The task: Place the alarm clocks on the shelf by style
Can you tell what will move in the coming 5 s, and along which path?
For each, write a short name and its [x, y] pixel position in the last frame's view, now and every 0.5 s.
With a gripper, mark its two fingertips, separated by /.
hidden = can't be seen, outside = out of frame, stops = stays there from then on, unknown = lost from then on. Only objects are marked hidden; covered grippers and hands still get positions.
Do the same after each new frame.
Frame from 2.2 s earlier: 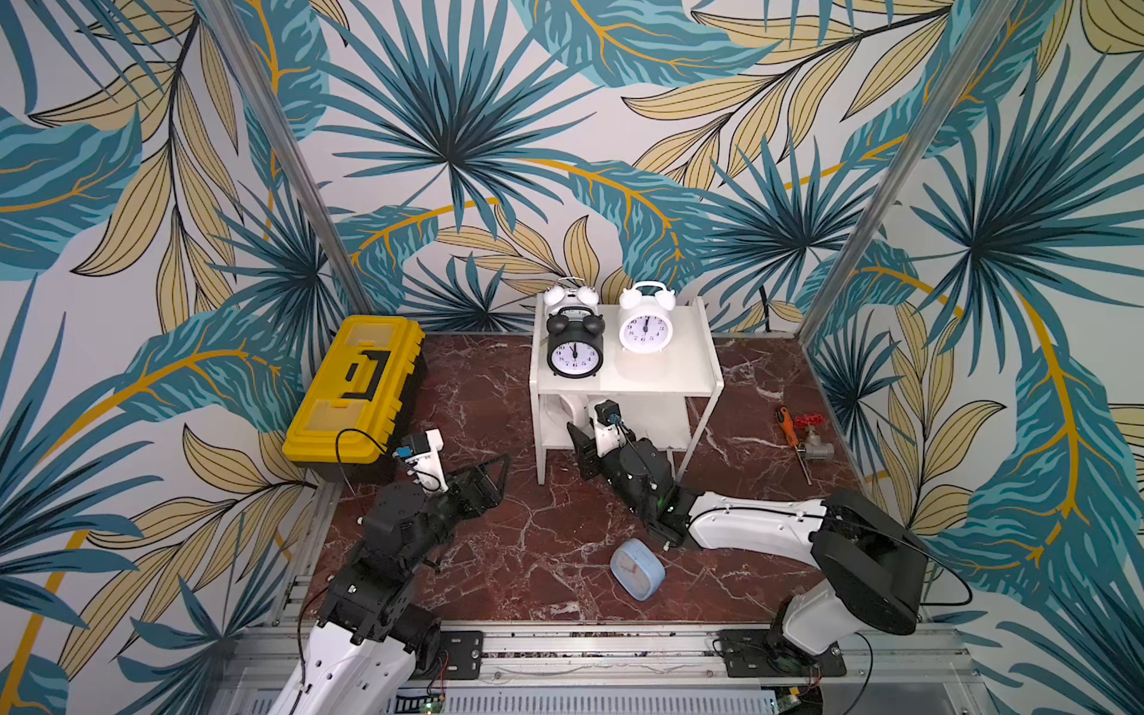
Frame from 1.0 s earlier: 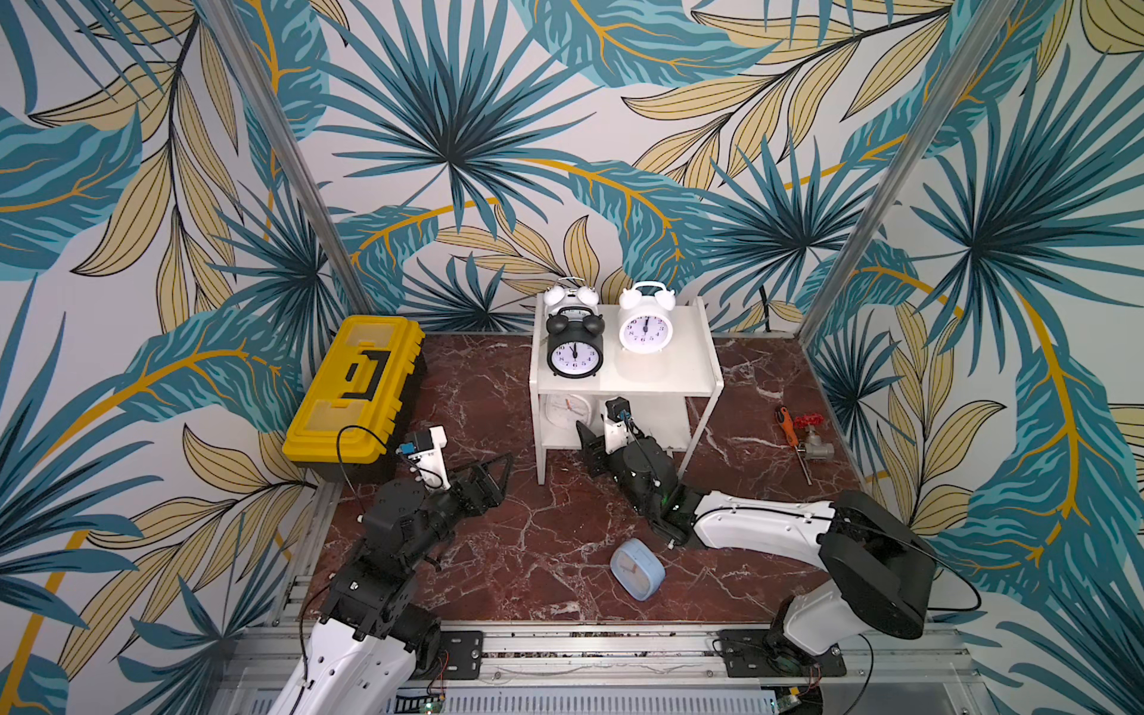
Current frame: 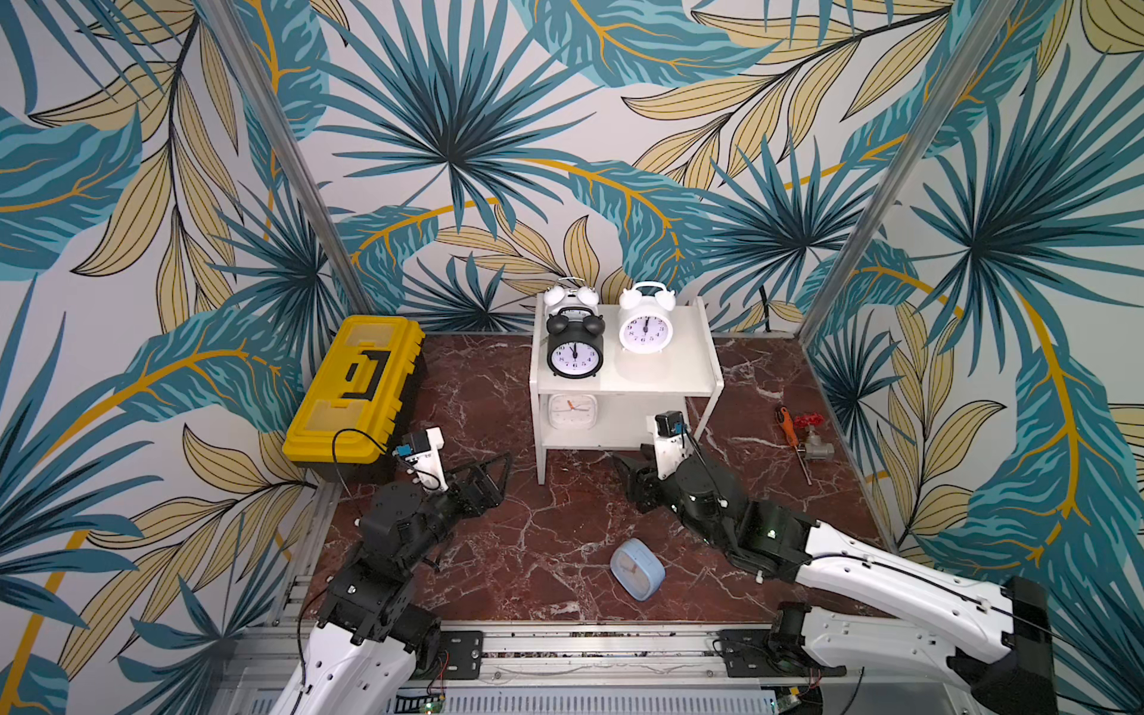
blue square alarm clock: [636, 568] [636, 568] [636, 568] [638, 568] [637, 557] [614, 521] [599, 497] [590, 497] [584, 495] [580, 489] [572, 479]
robot's left gripper: [478, 464]/[511, 455] [486, 470]/[516, 462] [497, 468]/[525, 461] [500, 470]/[527, 464] [501, 472]/[528, 464] [516, 478]/[540, 471] [557, 484]/[573, 483] [567, 468]/[572, 471] [563, 476]/[574, 477] [567, 474]/[570, 475] [561, 466]/[561, 466]
robot's right gripper: [614, 458]/[640, 448] [636, 553]/[668, 541] [628, 563]/[660, 551] [630, 563]/[650, 555] [636, 555]/[651, 549] [623, 512]/[634, 508] [610, 489]/[614, 487] [602, 489]/[603, 488] [602, 486]/[601, 485] [598, 480]/[598, 479] [597, 471]/[596, 470]

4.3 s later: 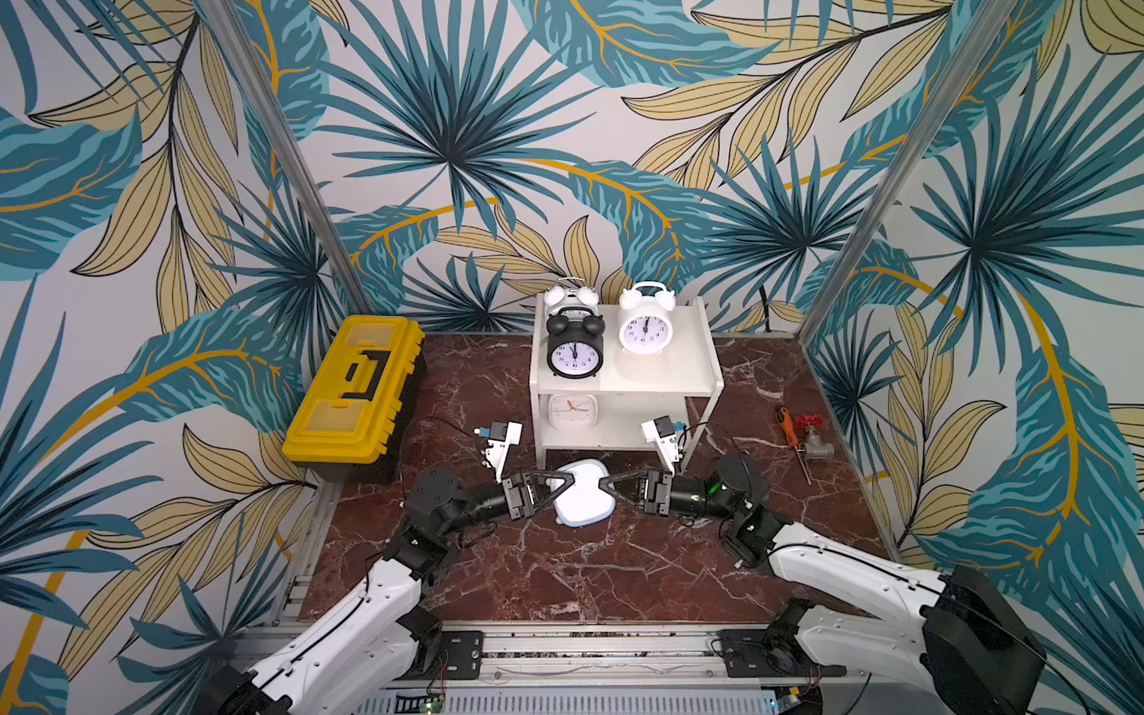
blue square alarm clock: [583, 493] [575, 483] [568, 473] [563, 466] [560, 466] [562, 473] [569, 482] [563, 479] [555, 467] stops
robot's left gripper: [567, 477]/[572, 478] [563, 472]/[564, 472] [550, 465]/[551, 463] [544, 457]/[543, 454] [543, 454]/[542, 452] [542, 457]/[549, 458] [559, 471]/[562, 473] [554, 468]/[554, 469] [541, 454]/[540, 453] stops
robot's right gripper: [600, 483]/[599, 482] [598, 479]/[596, 477] [600, 480]/[603, 474] [576, 481]/[585, 479] [566, 476]/[568, 475] [570, 480]/[576, 478] [581, 495]/[582, 493] [581, 491]/[581, 488] [577, 490]/[583, 486] [575, 474]/[579, 471] [574, 475]/[578, 474]

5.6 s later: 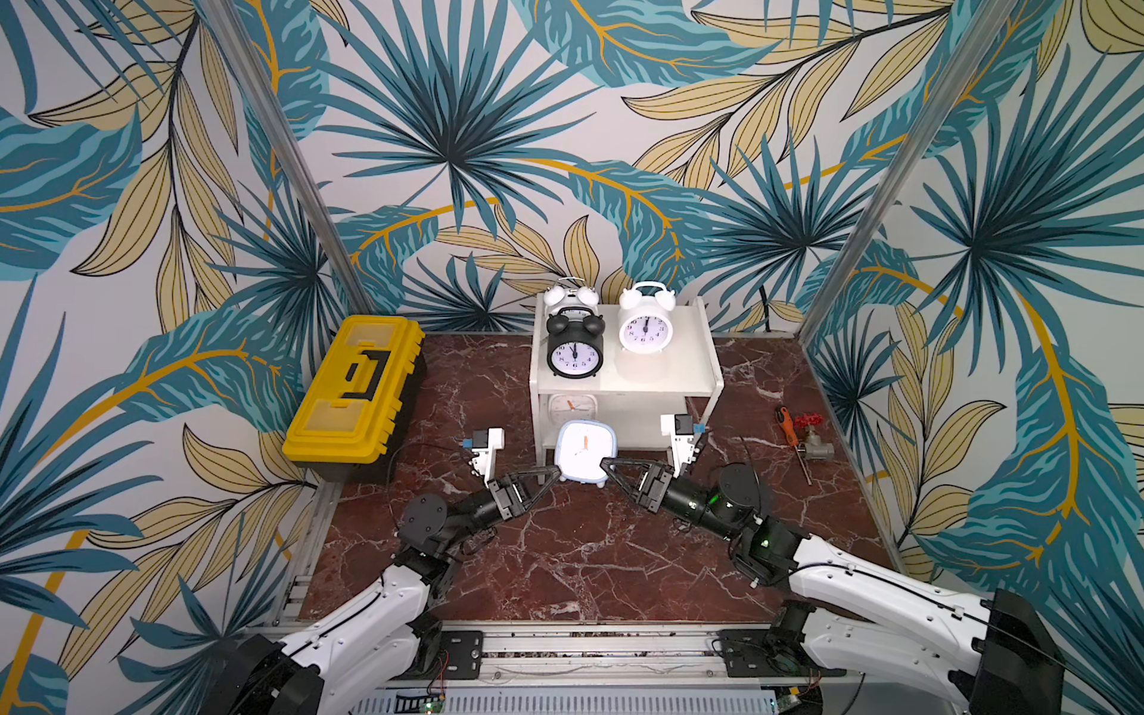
blue square alarm clock: [584, 452] [578, 461] [581, 461] [583, 458] [584, 454] [584, 454] [610, 457] [641, 458] [651, 444] [644, 427] [639, 421]
robot's left gripper: [559, 472]/[559, 471] [565, 476]/[567, 474] [569, 472]/[568, 471] [571, 468]/[570, 468] [573, 467]/[571, 466] [573, 467]/[571, 468] [572, 466]/[570, 467] [532, 463]/[548, 461] [528, 472]/[548, 467] stops
robot's right gripper: [602, 462]/[607, 461] [594, 470]/[599, 470] [600, 469]/[604, 469] [608, 467]/[616, 463] [600, 471]/[607, 467] [601, 470]/[605, 467] [623, 475]/[629, 469] [662, 482]/[674, 477] [654, 463]/[668, 457] [644, 445]/[660, 439] [635, 445]/[652, 440]

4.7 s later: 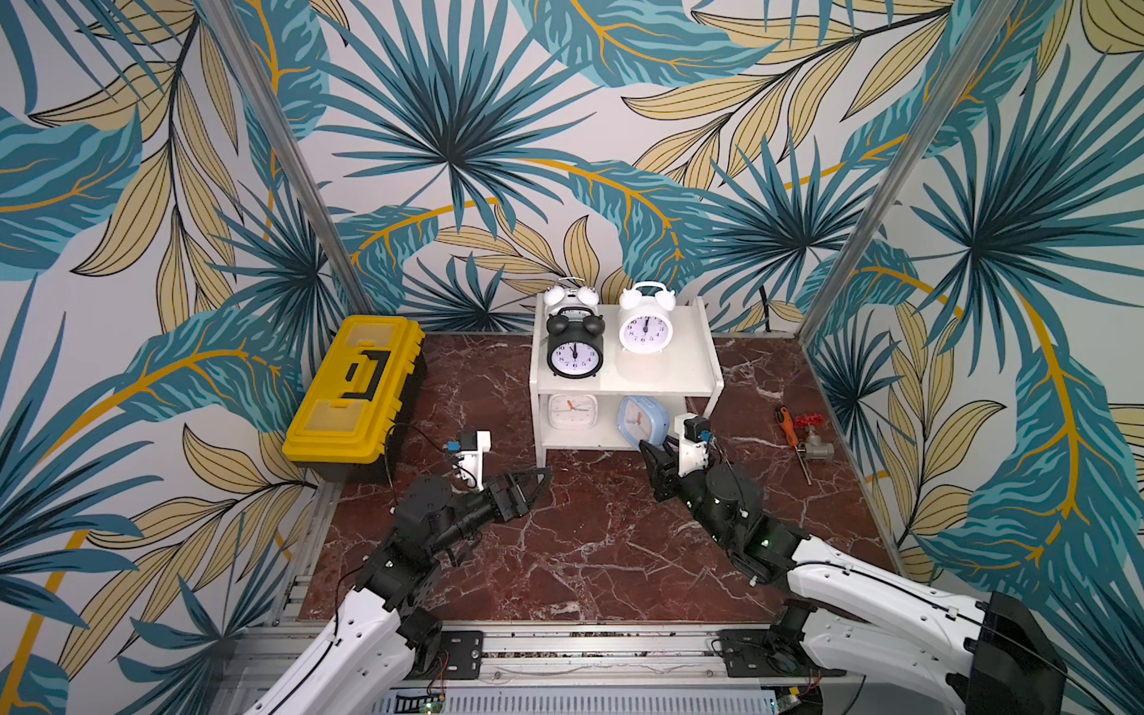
robot's left gripper: [529, 476]/[550, 472] [530, 476]/[550, 473] [531, 477]/[551, 473] [531, 477]/[550, 473] [531, 477]/[550, 473] [531, 477]/[550, 474] [531, 476]/[550, 473] [530, 475]/[548, 473] [527, 474]/[545, 472] [525, 474]/[543, 472] [500, 448]/[535, 446]
robot's right gripper: [642, 442]/[658, 437] [634, 443]/[651, 438] [630, 436]/[649, 432] [627, 439]/[649, 434] [629, 438]/[653, 432] [631, 435]/[662, 428] [642, 427]/[674, 423] [649, 428]/[683, 426] [657, 426]/[681, 426] [660, 423]/[679, 424] [676, 466]/[711, 458]

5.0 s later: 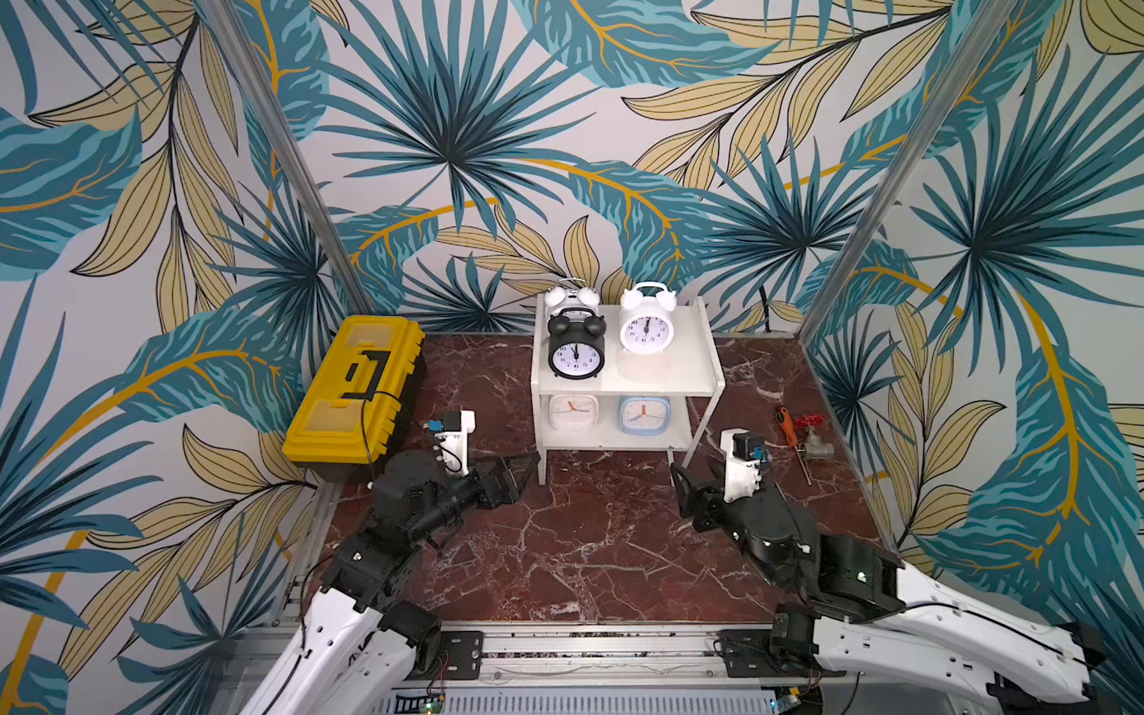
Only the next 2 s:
robot's left gripper: [504, 457]/[537, 454] [418, 343]/[474, 327] [383, 390]/[433, 372] [395, 411]/[444, 399] [414, 425]/[461, 419]
robot's right gripper: [673, 466]/[707, 459] [743, 355]/[793, 360] [777, 396]/[827, 417] [759, 445]/[805, 462] [727, 426]/[770, 433]

